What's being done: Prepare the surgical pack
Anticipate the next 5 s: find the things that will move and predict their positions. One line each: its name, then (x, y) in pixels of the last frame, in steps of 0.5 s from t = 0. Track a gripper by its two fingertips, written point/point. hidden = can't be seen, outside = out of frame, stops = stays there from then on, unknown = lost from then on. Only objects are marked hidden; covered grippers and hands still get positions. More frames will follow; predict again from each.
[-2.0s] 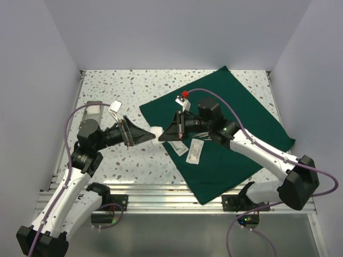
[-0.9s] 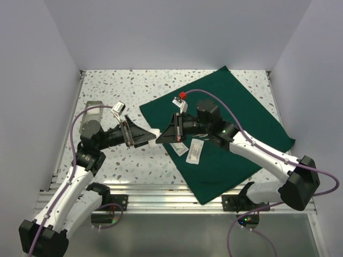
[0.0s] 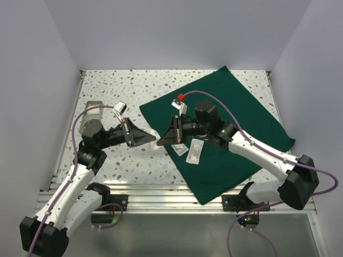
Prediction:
white gauze pad: (155, 139) (139, 127) (124, 120) (110, 114) (96, 109) (94, 109) (92, 115) (91, 116) hidden (91, 117) (91, 117)
robot's left gripper: (155, 137)/(155, 137) (139, 125)/(139, 125) (105, 107)/(105, 107) (94, 104)/(94, 104) (92, 102)/(92, 102) (91, 107)/(91, 107) (91, 118)/(98, 106) (81, 121)/(92, 108) (115, 126)/(128, 118) (140, 145)/(151, 140) (148, 144)/(160, 139)
robot's right gripper: (158, 144)/(158, 144) (167, 146)/(175, 145) (183, 154)/(191, 153) (189, 139)/(198, 140) (190, 135)/(199, 137) (189, 134)/(197, 136) (190, 135)/(198, 138) (193, 138)/(202, 140) (201, 154)/(208, 156) (197, 154)/(202, 155) (199, 153)/(199, 153)

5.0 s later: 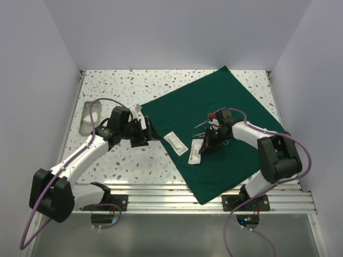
white printed packet: (196, 152) (183, 137) (175, 133) (134, 115) (100, 118) (90, 119) (92, 120) hidden hidden (94, 120) (94, 120)
robot's left gripper: (149, 143)/(161, 138) (171, 133)/(179, 130) (177, 133)/(180, 132) (126, 103)/(126, 103) (92, 116)/(92, 116) (92, 118)/(92, 118) (84, 117)/(96, 114) (90, 116)/(103, 112) (134, 150)/(145, 147) (135, 151)/(146, 147) (142, 147)/(153, 142)
robot's right gripper: (199, 152)/(199, 152) (188, 139)/(188, 139) (179, 134)/(179, 134) (184, 138)/(191, 139) (185, 146)/(192, 148) (184, 146)/(190, 148) (181, 145)/(187, 147) (180, 143)/(188, 143) (182, 145)/(188, 145) (180, 145)/(182, 145) (179, 145)/(179, 145)

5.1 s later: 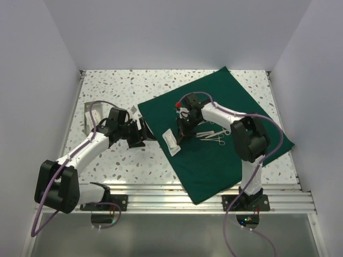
green and white suture packet: (171, 142) (162, 133) (156, 126) (125, 115) (94, 123) stops
robot's left gripper: (145, 144)/(156, 139) (156, 142)/(162, 132) (161, 132)/(162, 129) (126, 110)/(126, 110) (101, 128)/(101, 128) (96, 122)/(96, 122) (89, 124)/(98, 119) (87, 119)/(90, 117) (91, 120)/(98, 116) (117, 115)/(128, 111) (122, 117)/(132, 113)
robot's right gripper: (178, 144)/(178, 144) (169, 133)/(169, 133) (163, 130)/(163, 130) (167, 126)/(173, 128) (177, 134)/(184, 136) (181, 133)/(187, 135) (181, 134)/(186, 136) (182, 133)/(187, 135) (209, 129)/(214, 132) (203, 129)/(208, 133) (200, 133)/(204, 136)

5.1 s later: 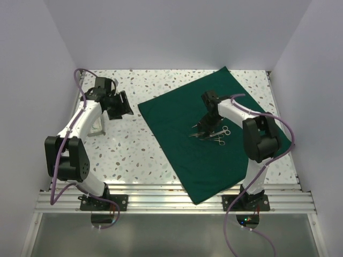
long steel tweezers: (202, 134) (202, 134) (202, 134) (202, 134) (203, 134) (191, 133) (175, 132) (148, 123) (109, 110) (92, 117) (92, 120)
robot's left gripper: (123, 117)/(133, 113) (124, 117)/(134, 113) (125, 118)/(135, 114) (126, 118)/(136, 114) (128, 118)/(138, 115) (154, 125)/(160, 121) (164, 120)/(166, 116) (164, 120)/(164, 120) (97, 103)/(97, 103) (91, 114)/(91, 114) (86, 113)/(97, 111)
robot's right gripper: (200, 132)/(203, 135) (199, 128)/(202, 131) (199, 131)/(202, 133) (200, 133)/(203, 136) (202, 135)/(203, 136) (191, 124)/(191, 124) (167, 133)/(167, 133) (163, 131)/(167, 131) (185, 140)/(193, 141) (190, 141)/(198, 142) (199, 136)/(206, 139)

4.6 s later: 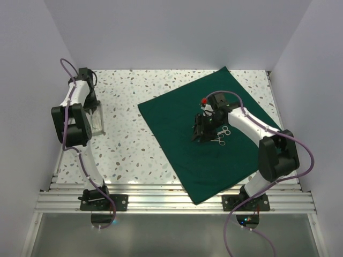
short steel tweezers: (206, 137) (206, 137) (206, 137) (206, 134) (183, 129) (168, 126) (157, 121) (129, 117) (95, 119) (96, 122) (96, 123)
robot's left gripper: (90, 114)/(92, 113) (88, 111)/(100, 108) (104, 111)/(117, 109) (112, 114)/(124, 111) (138, 116)/(147, 111) (162, 121)/(168, 115) (168, 120)/(168, 120) (112, 105)/(112, 105) (93, 118)/(93, 118) (88, 117)/(100, 114) (119, 112)/(131, 110)
robot's right gripper: (192, 140)/(200, 142) (201, 135)/(208, 138) (202, 137)/(207, 140) (204, 137)/(204, 137) (191, 123)/(191, 123) (167, 131)/(167, 131) (165, 128)/(167, 128) (182, 131)/(189, 132) (192, 135)/(199, 137) (201, 132)/(207, 135) (214, 134)/(218, 137)

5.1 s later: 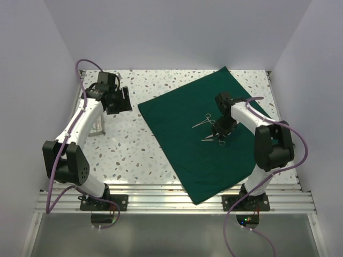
robot's left gripper: (119, 112)/(131, 109) (121, 113)/(133, 110) (122, 113)/(133, 111) (123, 113)/(135, 111) (138, 116)/(148, 113) (143, 118)/(152, 115) stops
robot's right gripper: (215, 135)/(219, 139) (214, 139)/(218, 142) (214, 139)/(216, 141) (216, 141)/(217, 142) (214, 132)/(217, 134) (200, 116)/(206, 120) (199, 122)/(204, 125) (199, 124)/(202, 126) (199, 124)/(202, 126) (201, 125)/(201, 125) (202, 126)/(203, 127)

